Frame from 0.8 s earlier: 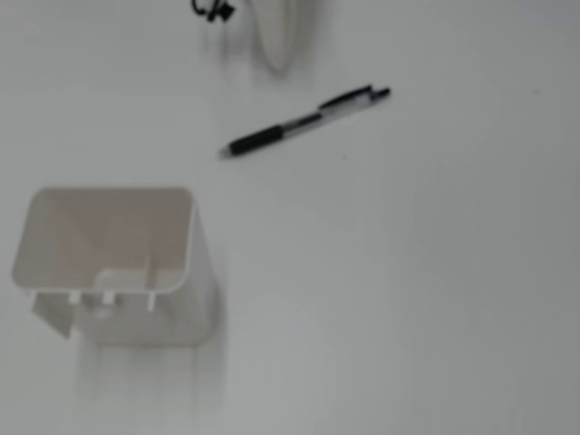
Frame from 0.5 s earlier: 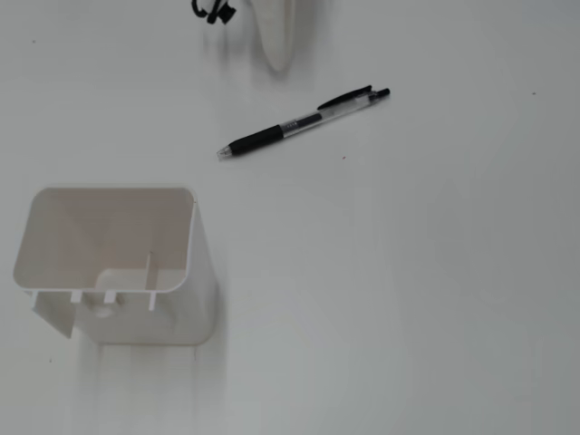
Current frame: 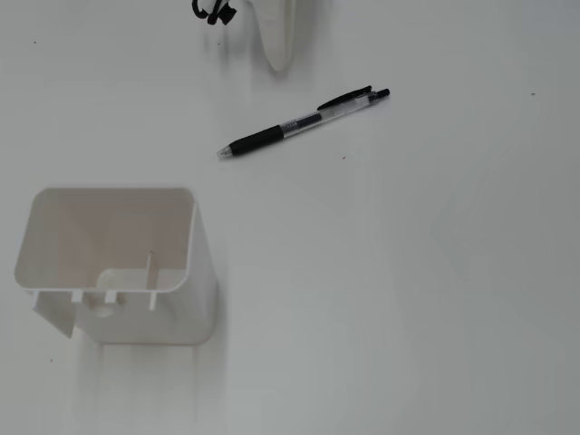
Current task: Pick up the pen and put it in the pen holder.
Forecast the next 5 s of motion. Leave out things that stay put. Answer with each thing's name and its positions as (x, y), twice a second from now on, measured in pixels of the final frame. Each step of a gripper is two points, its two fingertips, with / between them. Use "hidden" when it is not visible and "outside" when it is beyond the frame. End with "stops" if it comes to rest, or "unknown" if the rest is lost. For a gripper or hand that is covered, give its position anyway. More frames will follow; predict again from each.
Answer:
black and clear pen: (304, 123) (304, 123) (304, 123) (304, 123) (304, 124) (302, 121) (316, 69) (264, 62) (193, 69) (92, 255) (111, 273)
white robot gripper: (277, 70)/(285, 67) (277, 70)/(285, 67) (273, 77)/(279, 73) (340, 84)/(335, 73) (333, 148)/(322, 104) (318, 136)/(314, 112) (326, 79)/(324, 64) (256, 75)/(274, 70) (166, 84)/(209, 92) (69, 257)/(111, 256) (84, 259)/(122, 260)

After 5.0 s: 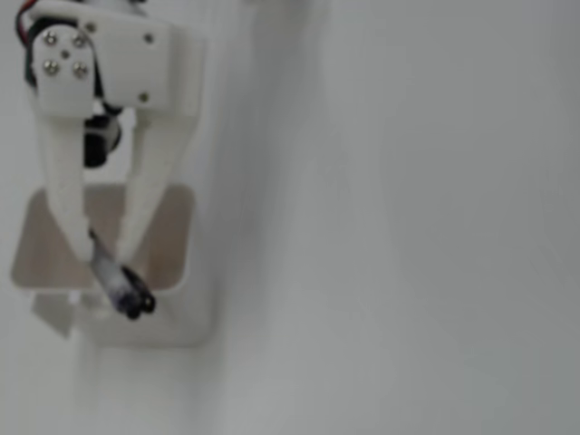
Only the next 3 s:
black and clear pen: (111, 273) (135, 259) (150, 250) stops
white robot gripper: (84, 259)/(122, 260) (66, 109)/(135, 118) (55, 18)/(142, 33) outside (264, 80)/(279, 73) (271, 76)/(281, 73) (270, 76)/(280, 73)

